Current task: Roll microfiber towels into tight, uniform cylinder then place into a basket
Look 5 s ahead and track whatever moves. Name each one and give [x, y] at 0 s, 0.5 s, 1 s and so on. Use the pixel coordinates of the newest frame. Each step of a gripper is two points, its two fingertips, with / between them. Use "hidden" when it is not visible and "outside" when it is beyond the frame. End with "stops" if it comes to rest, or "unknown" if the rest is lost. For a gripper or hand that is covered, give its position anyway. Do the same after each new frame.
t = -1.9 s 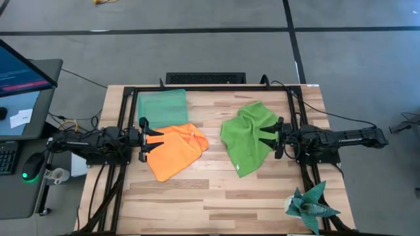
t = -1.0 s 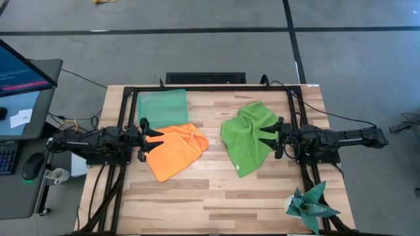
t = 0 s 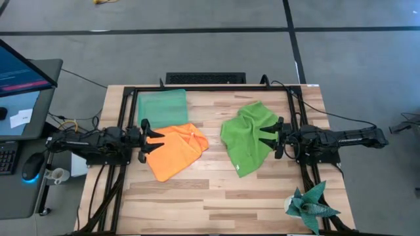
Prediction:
robot's left gripper: [165, 136]/[165, 143] [164, 130]/[165, 137] [163, 126]/[164, 135] [169, 123]/[170, 133] [180, 150]/[181, 159] [172, 174]/[174, 182] [169, 171]/[171, 181] [167, 175]/[169, 184] [163, 173]/[166, 181] stops

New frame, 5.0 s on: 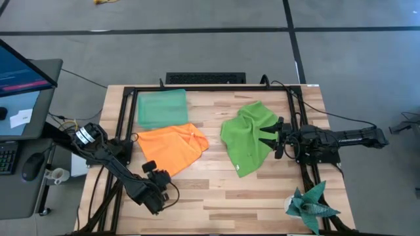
robot's left gripper: [163, 175]/[165, 179] [170, 184]/[170, 184] [170, 191]/[170, 191] [164, 193]/[164, 193] [158, 188]/[158, 188] stops
robot's right gripper: [259, 139]/[260, 129] [259, 139]/[260, 129] [259, 139]/[260, 129] [261, 134]/[261, 126] [266, 133]/[263, 124] [255, 131]/[255, 120] [238, 137]/[240, 126] [226, 149]/[226, 137] [215, 157]/[214, 145] [205, 162]/[203, 151] [202, 159]/[199, 149]

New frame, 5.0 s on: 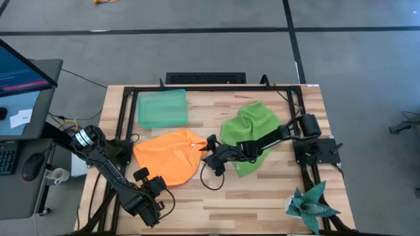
orange microfiber towel: [171, 157] [171, 157] [171, 157] [171, 157] [172, 157] [173, 157] [180, 158] [188, 160] [190, 166] [189, 164] [191, 169]
robot's left gripper: [157, 186]/[157, 186] [157, 186]/[157, 186] [160, 184]/[160, 184] [161, 183]/[161, 183] [161, 183]/[161, 183] [158, 180]/[158, 180] [157, 174]/[157, 174] [154, 184]/[154, 184] [158, 193]/[158, 193] [151, 179]/[151, 179] [158, 200]/[159, 200]
robot's right gripper: [202, 159]/[199, 149] [203, 157]/[201, 147] [202, 153]/[199, 143] [201, 151]/[200, 145] [201, 148]/[201, 147] [206, 150]/[206, 150] [219, 141]/[219, 141] [233, 177]/[233, 177] [236, 188]/[236, 188] [232, 167]/[232, 166] [237, 180]/[237, 180]

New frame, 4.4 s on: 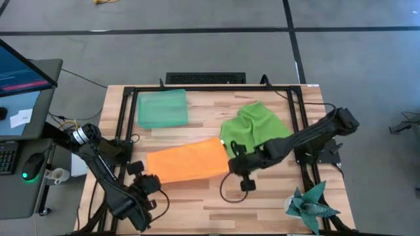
orange microfiber towel: [188, 163] [190, 168] [192, 174] [193, 175] [191, 172] [191, 169] stops
robot's left gripper: [152, 178]/[152, 178] [156, 195]/[156, 195] [159, 207]/[159, 207] [152, 198]/[152, 199] [152, 184]/[152, 184] [151, 174]/[151, 175] [152, 171]/[152, 172] [152, 170]/[153, 172] [148, 169]/[152, 173] [164, 176]/[167, 180] [176, 173]/[179, 178]
robot's right gripper: [232, 171]/[232, 171] [235, 176]/[235, 176] [239, 191]/[239, 191] [237, 194]/[237, 194] [232, 169]/[232, 169] [231, 159]/[231, 159] [229, 157]/[229, 156] [227, 153]/[227, 153] [225, 152]/[225, 152] [227, 152]/[226, 144] [237, 151]/[237, 141]

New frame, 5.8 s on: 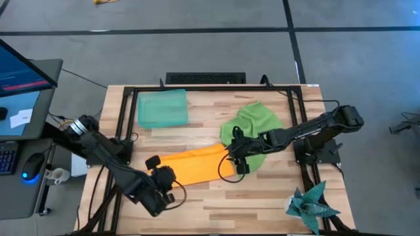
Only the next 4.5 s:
robot's left gripper: [173, 173]/[175, 178] [179, 170]/[181, 175] [179, 175]/[181, 180] [170, 175]/[172, 179] [158, 164]/[161, 168] [165, 166]/[167, 170] stops

